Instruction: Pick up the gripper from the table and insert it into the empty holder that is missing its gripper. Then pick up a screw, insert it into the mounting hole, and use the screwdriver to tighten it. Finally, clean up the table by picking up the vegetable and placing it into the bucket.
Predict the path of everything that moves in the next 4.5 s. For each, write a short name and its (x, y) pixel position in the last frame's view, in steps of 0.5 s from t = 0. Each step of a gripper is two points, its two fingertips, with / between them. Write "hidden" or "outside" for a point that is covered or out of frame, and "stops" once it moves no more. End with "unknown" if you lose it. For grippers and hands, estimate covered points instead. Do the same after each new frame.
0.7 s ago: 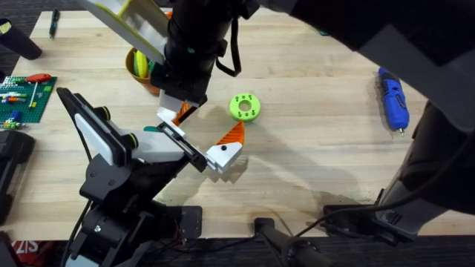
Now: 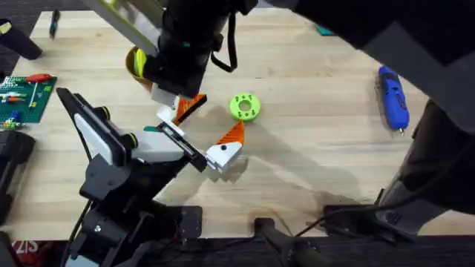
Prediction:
right gripper: (163, 102)/(172, 105) (162, 103)/(171, 107) (163, 104)/(171, 108) (164, 105)/(173, 109) (163, 105)/(172, 109) (161, 105)/(170, 109) (162, 106)/(171, 110) (163, 108)/(172, 111) (162, 109)/(171, 113) (157, 117)/(165, 121)

